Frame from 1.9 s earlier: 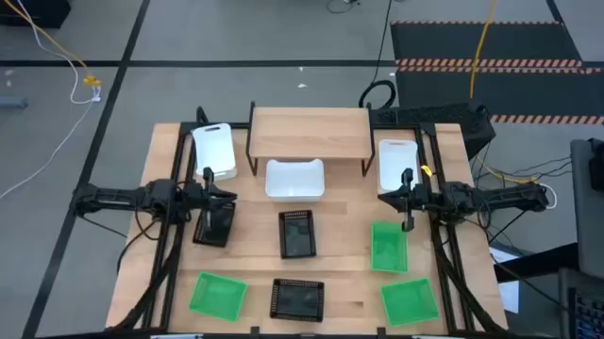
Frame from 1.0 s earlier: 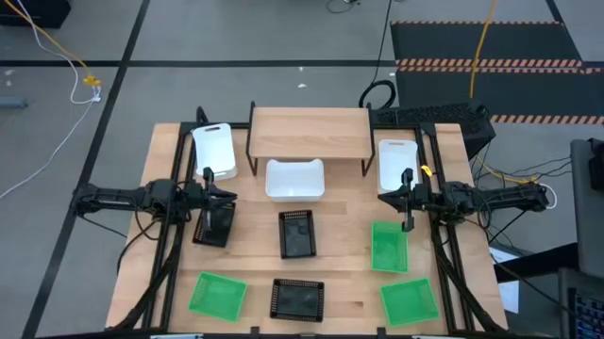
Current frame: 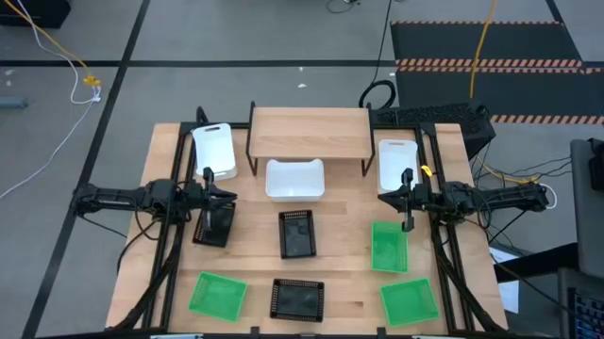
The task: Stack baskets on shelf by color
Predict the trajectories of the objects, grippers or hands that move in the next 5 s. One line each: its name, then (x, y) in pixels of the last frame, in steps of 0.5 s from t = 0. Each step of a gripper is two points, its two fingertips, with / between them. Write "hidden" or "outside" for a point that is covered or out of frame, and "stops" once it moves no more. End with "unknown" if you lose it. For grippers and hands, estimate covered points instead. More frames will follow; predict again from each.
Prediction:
white plastic basket: (397, 168) (397, 168) (397, 168) (397, 168) (397, 168) (397, 168) (397, 168) (397, 168) (400, 168) (416, 171) (427, 150)
robot's left gripper: (236, 196)/(236, 198) (236, 196)/(236, 198) (236, 196)/(236, 198) (236, 196)/(236, 198) (236, 195)/(236, 197) (234, 185)/(234, 187) (226, 177)/(227, 179) (217, 169)/(217, 172) (226, 174)/(227, 176) (235, 179)/(235, 181) (233, 176)/(233, 178)
robot's right gripper: (377, 199)/(377, 199) (377, 199)/(377, 199) (377, 199)/(377, 199) (377, 199)/(377, 199) (377, 198)/(377, 198) (386, 179)/(386, 179) (386, 165)/(389, 161) (389, 187)/(394, 181) (387, 192)/(391, 185) (391, 194)/(392, 193) (402, 166)/(402, 166)

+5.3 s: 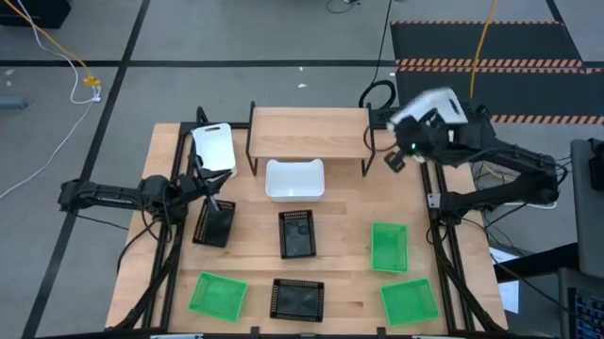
white plastic basket: (429, 118) (347, 77) (317, 110) (314, 117) stops
robot's right gripper: (396, 134)/(396, 133) (328, 114)/(328, 114) (309, 141)/(309, 141) (304, 146)/(304, 146) (304, 147)/(304, 144) (303, 133)/(304, 128) (320, 191)/(318, 187) (323, 188)/(320, 185) (320, 184)/(318, 182) stops

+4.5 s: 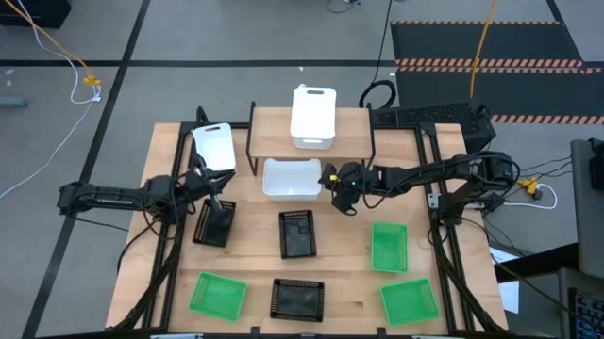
white plastic basket: (292, 179) (296, 179) (300, 173) (304, 162) (316, 64) (318, 83) (319, 91) (319, 101) (316, 109) stops
black mesh basket: (297, 234) (297, 234) (297, 240) (295, 250) stops
robot's right gripper: (323, 186)/(317, 180) (320, 186)/(313, 182) (324, 194)/(324, 194) (324, 188)/(324, 188) (312, 104)/(312, 104) (319, 114)/(319, 114) (321, 127)/(321, 127) (322, 128)/(322, 127) (317, 125)/(319, 114) (321, 140)/(322, 130) (325, 122)/(327, 112)

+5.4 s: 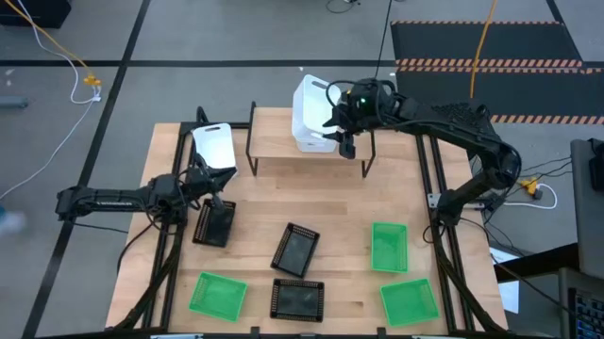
white plastic basket: (316, 109) (316, 108) (315, 108) (314, 97) (319, 84) (323, 91) (322, 106) (322, 116) (320, 116) (316, 120) (312, 119)
robot's right gripper: (322, 136)/(323, 127) (324, 136)/(325, 127) (325, 135)/(325, 131) (321, 123)/(321, 123) (327, 106)/(327, 105) (333, 123)/(333, 122) (333, 130)/(333, 130) (329, 135)/(329, 134) (323, 138)/(324, 134) (330, 149)/(330, 147) (324, 147)/(324, 147)

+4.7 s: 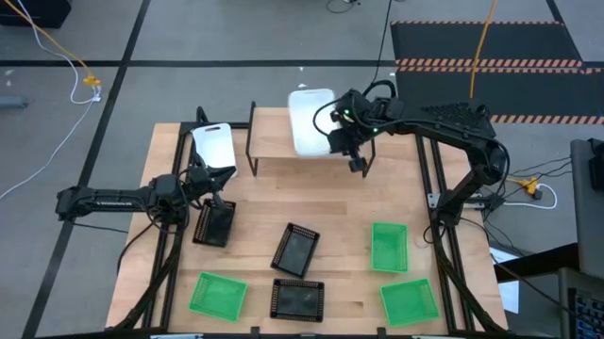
white plastic basket: (214, 152) (214, 152) (214, 152) (214, 152) (214, 152) (214, 152) (210, 153) (202, 156) (201, 145) (231, 158) (260, 227)
robot's left gripper: (235, 168)/(236, 169) (235, 168)/(236, 169) (235, 168)/(236, 170) (234, 167)/(235, 168) (227, 165)/(230, 169) (224, 163)/(231, 168) (229, 164)/(235, 169) (231, 167)/(232, 167) (229, 156)/(230, 156) (243, 183)/(243, 183) (229, 261)/(228, 262)
robot's right gripper: (331, 152)/(331, 151) (324, 147)/(324, 146) (326, 144)/(325, 140) (326, 141)/(325, 136) (330, 160)/(329, 155) (334, 178)/(334, 172) (335, 180)/(334, 174) (335, 181)/(334, 175) (335, 183)/(335, 177) (336, 184)/(335, 179) (344, 213)/(342, 209)

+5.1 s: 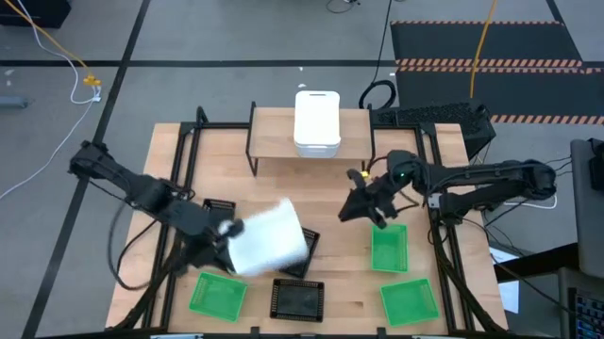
white plastic basket: (267, 239) (288, 255) (287, 255) (293, 255) (301, 225) (309, 188) (315, 147) (317, 93) (318, 89) (318, 107) (317, 114)
robot's left gripper: (234, 275)/(234, 275) (257, 282)/(256, 282) (255, 280)/(255, 280) (260, 279)/(260, 279) (266, 271)/(265, 271) (284, 230)/(274, 244) (243, 136)/(252, 160) (250, 142)/(260, 163) (253, 135)/(267, 153) stops
robot's right gripper: (340, 218)/(338, 215) (330, 219)/(330, 219) (324, 217)/(322, 215) (326, 236)/(319, 232) (324, 240)/(323, 240) (337, 221)/(337, 220) (334, 165)/(334, 164) (318, 111)/(318, 111) (325, 118)/(325, 118) (329, 127)/(329, 127) (328, 132)/(328, 132)

